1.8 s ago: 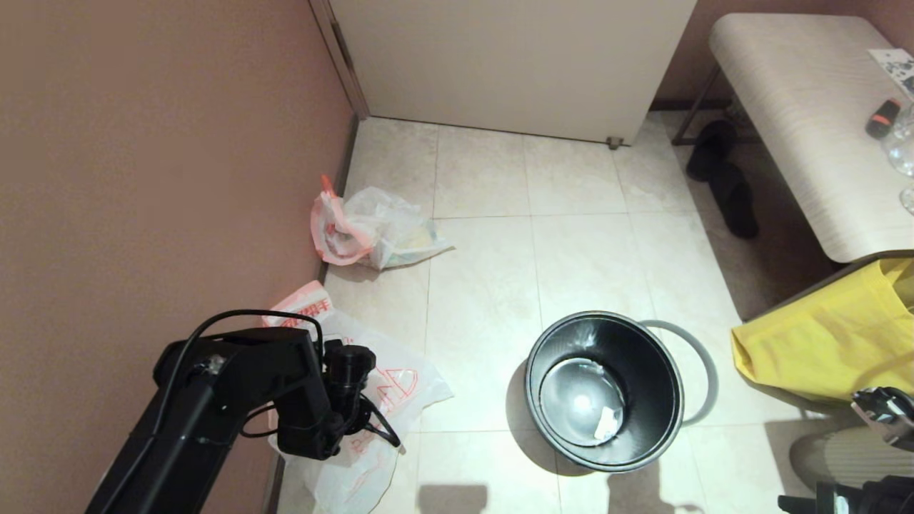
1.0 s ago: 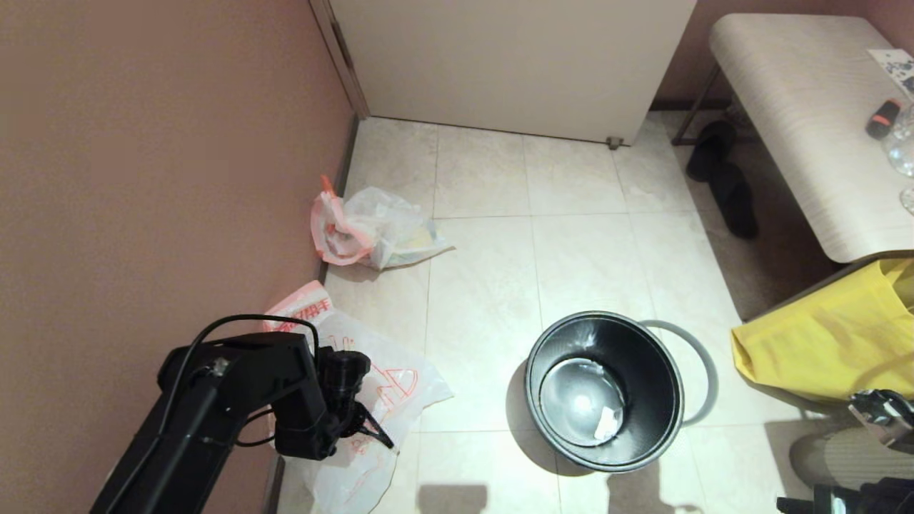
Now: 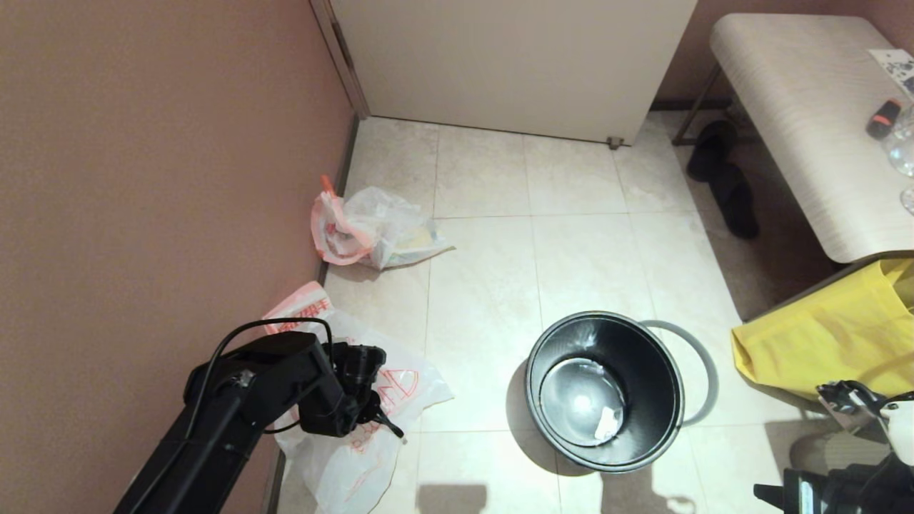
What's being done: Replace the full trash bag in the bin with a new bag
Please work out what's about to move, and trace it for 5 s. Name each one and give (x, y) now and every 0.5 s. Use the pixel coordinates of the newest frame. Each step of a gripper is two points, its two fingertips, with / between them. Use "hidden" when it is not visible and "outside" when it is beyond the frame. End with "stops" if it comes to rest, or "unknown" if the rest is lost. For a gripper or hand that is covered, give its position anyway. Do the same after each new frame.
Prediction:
white plastic bag with red print: (357, 397) (358, 396) (368, 378) (408, 331) (450, 336) (484, 336) (518, 337) (557, 345) (577, 364) (564, 364) (563, 382)
robot's left gripper: (301, 385)/(323, 381) (319, 375)/(320, 375) (367, 319)/(368, 319) (442, 268)/(444, 268) (393, 191)/(395, 191) (415, 97)/(417, 97) (492, 165)/(495, 163) (507, 190)/(509, 189) (512, 229)/(513, 228) (513, 232)/(515, 231) (528, 281)/(530, 280)
robot's right gripper: (755, 485)/(756, 485) (720, 456)/(722, 457) (678, 432)/(679, 432) (745, 410)/(746, 410) (872, 370)/(874, 371) (901, 396)/(903, 397) (883, 393)/(884, 394) (872, 392)/(873, 393) (822, 375)/(823, 376) (758, 353)/(759, 354) (678, 300)/(678, 301)

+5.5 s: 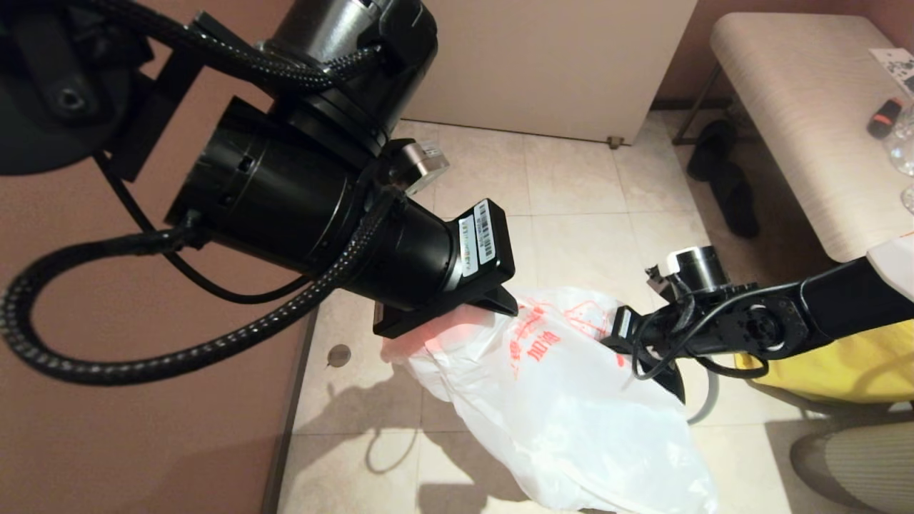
robot's left gripper: (509, 309)/(511, 309) (494, 300)/(495, 300) (499, 278)/(500, 277) (501, 283)/(502, 283) (511, 289)/(512, 288) (508, 294)/(510, 293) (497, 287)/(498, 287) (497, 293)/(498, 292) (500, 286)/(501, 285) (500, 279)/(501, 278) (500, 268)/(502, 268)
robot's right gripper: (604, 344)/(605, 344) (600, 362)/(601, 362) (600, 334)/(601, 335) (655, 343)/(656, 344) (640, 309)/(641, 310) (621, 285)/(622, 286) (628, 326)/(629, 327) (614, 342)/(615, 342) (602, 360)/(603, 360) (637, 349)/(638, 349) (662, 466)/(663, 467)

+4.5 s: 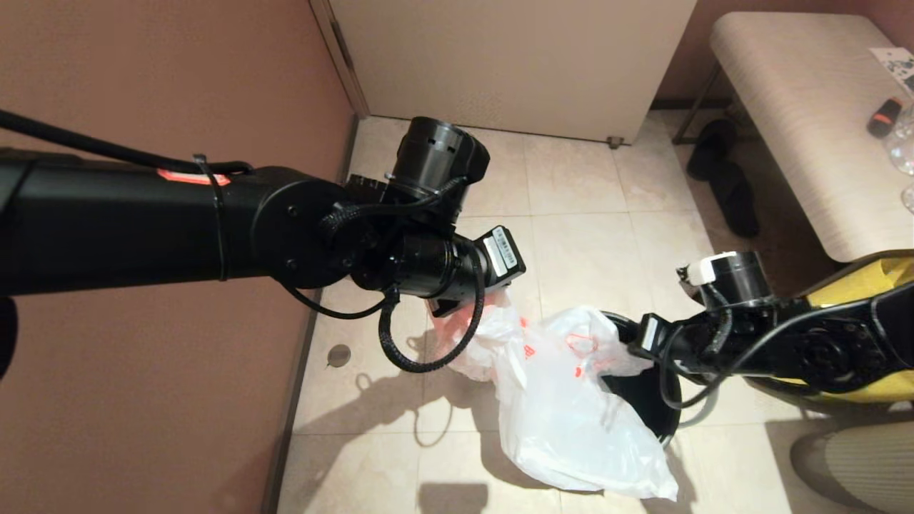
white plastic bag with red print: (560, 394) (560, 391) (560, 387) (558, 381) (552, 371) (552, 374) (558, 381) (575, 383) (579, 381) (574, 379) (571, 378)
robot's left gripper: (500, 279)/(501, 278) (500, 268)/(501, 267) (502, 267)/(503, 266) (503, 265)/(504, 264) (519, 266)/(520, 266) (543, 281)/(544, 281) (593, 300)/(594, 300) (632, 305)/(633, 305) (701, 350)/(703, 350) (716, 393)/(749, 410) (662, 364)/(729, 396)
robot's right gripper: (633, 346)/(634, 346) (662, 462)/(664, 463) (641, 488)/(643, 489) (617, 435)/(618, 436) (617, 390)/(618, 390) (619, 390)/(620, 390) (673, 360)/(675, 360) (715, 350)/(716, 350) (791, 347)/(791, 348) (810, 364)/(811, 365) (805, 372)/(805, 373)

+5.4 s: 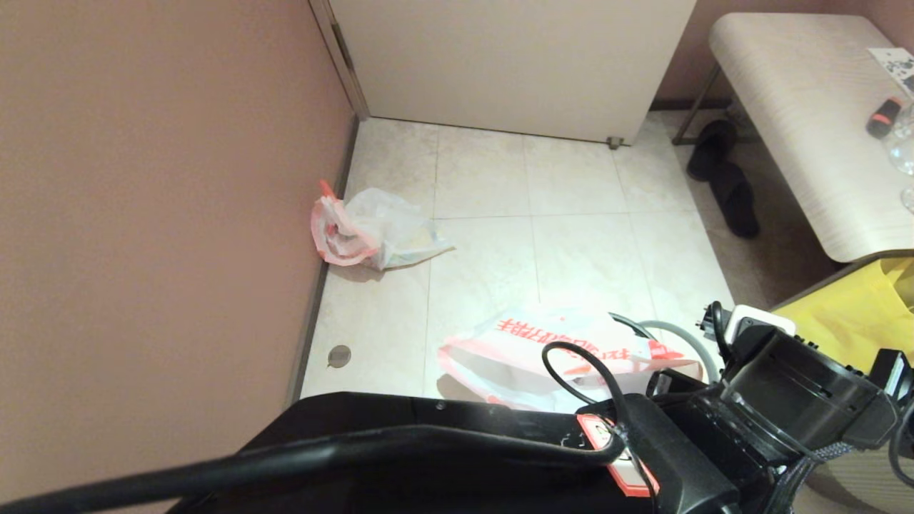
robot's left gripper: (667, 369)/(754, 408) (634, 388)/(728, 431) (656, 383)/(749, 424) (582, 327)/(584, 328) (512, 306)/(513, 307) (516, 311)/(518, 311) (518, 309)/(519, 310) (518, 310)/(520, 310) (516, 325)/(518, 325) (471, 406)/(472, 406) (452, 403)/(468, 399)
robot's right gripper: (797, 380)/(798, 381) (792, 382)/(793, 383) (782, 388)/(783, 389) (731, 398)/(738, 402) (698, 359)/(749, 375) (691, 351)/(760, 372) (688, 363)/(766, 382) (656, 367)/(736, 378) (647, 362)/(705, 364) (666, 356)/(668, 356) (651, 342)/(653, 342)

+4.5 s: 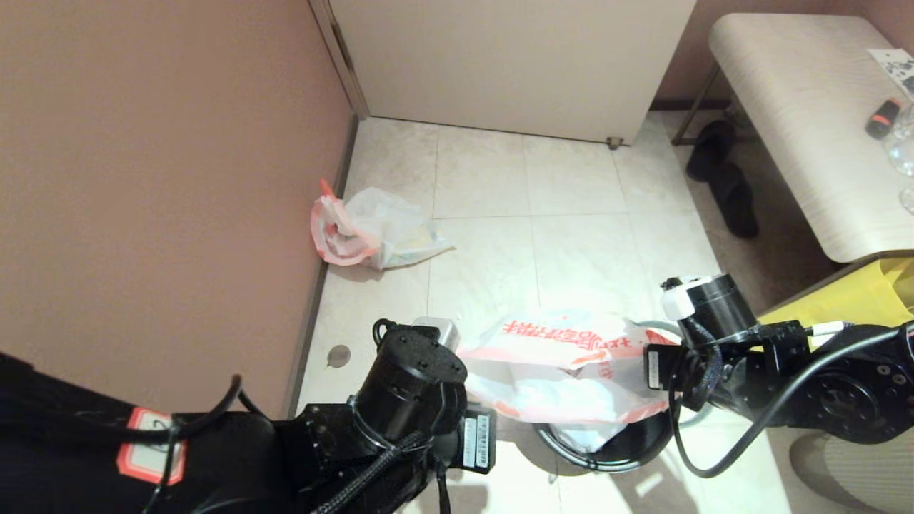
white plastic bag with red print: (567, 376) (565, 375) (563, 374) (570, 372) (581, 373) (588, 378) (588, 384) (585, 385) (581, 341) (579, 342) (583, 350)
black trash bin: (601, 391) (601, 391) (601, 391) (601, 391) (601, 391) (601, 391) (601, 391) (598, 385) (588, 346) stops
robot's left gripper: (472, 403)/(473, 403) (453, 402)/(466, 399) (451, 406)/(493, 394) (467, 398)/(507, 389) (489, 394)/(490, 394) (488, 391)/(489, 391) (489, 405)/(490, 405) (485, 411)/(486, 411) (470, 370)/(471, 370) (464, 365)/(464, 365) (481, 385)/(482, 385)
robot's right gripper: (667, 357)/(669, 357) (652, 342)/(653, 342) (644, 344)/(646, 345) (646, 335)/(648, 335) (660, 339)/(661, 339) (706, 397)/(708, 398) (708, 434)/(709, 434) (680, 431)/(682, 431) (690, 374)/(691, 375) (696, 365)/(697, 366) (693, 386)/(695, 386)

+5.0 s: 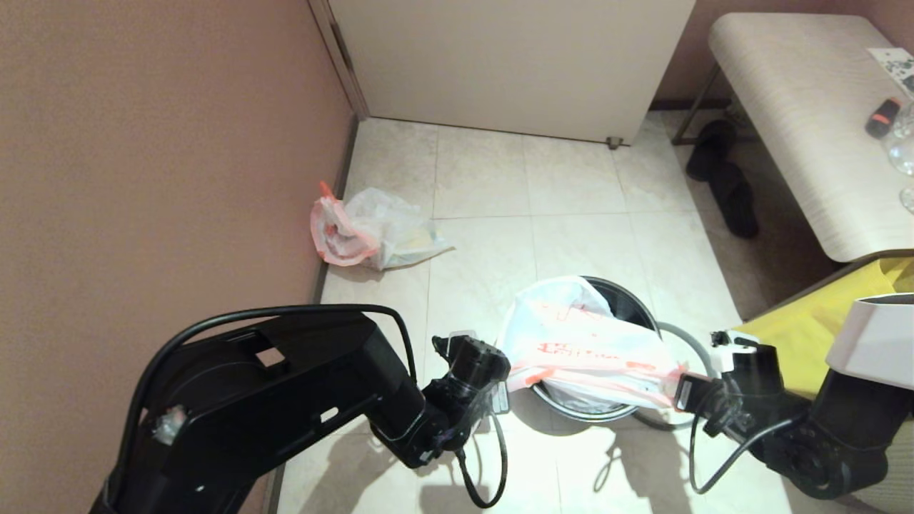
white plastic bag with red print: (583, 350) (580, 341) (579, 332) (583, 332) (583, 341) (579, 337) (580, 326) (580, 330) (581, 338) stops
black trash bin: (590, 350) (589, 338) (588, 328) stops
robot's left gripper: (481, 385)/(482, 385) (467, 402)/(468, 402) (464, 354)/(465, 353) (469, 358)/(470, 358) (474, 383)/(475, 383) (456, 358)/(457, 358) (459, 335)/(459, 335) (458, 341)/(469, 339) (465, 366)/(504, 365) (468, 372)/(517, 374) (466, 380)/(517, 383)
robot's right gripper: (693, 386)/(695, 386) (691, 406)/(692, 406) (697, 364)/(698, 365) (698, 366)/(699, 366) (689, 389)/(690, 389) (692, 384)/(693, 384) (700, 365)/(701, 365) (695, 368)/(696, 368) (684, 393)/(685, 393) (689, 401)/(691, 401) (682, 389)/(684, 389)

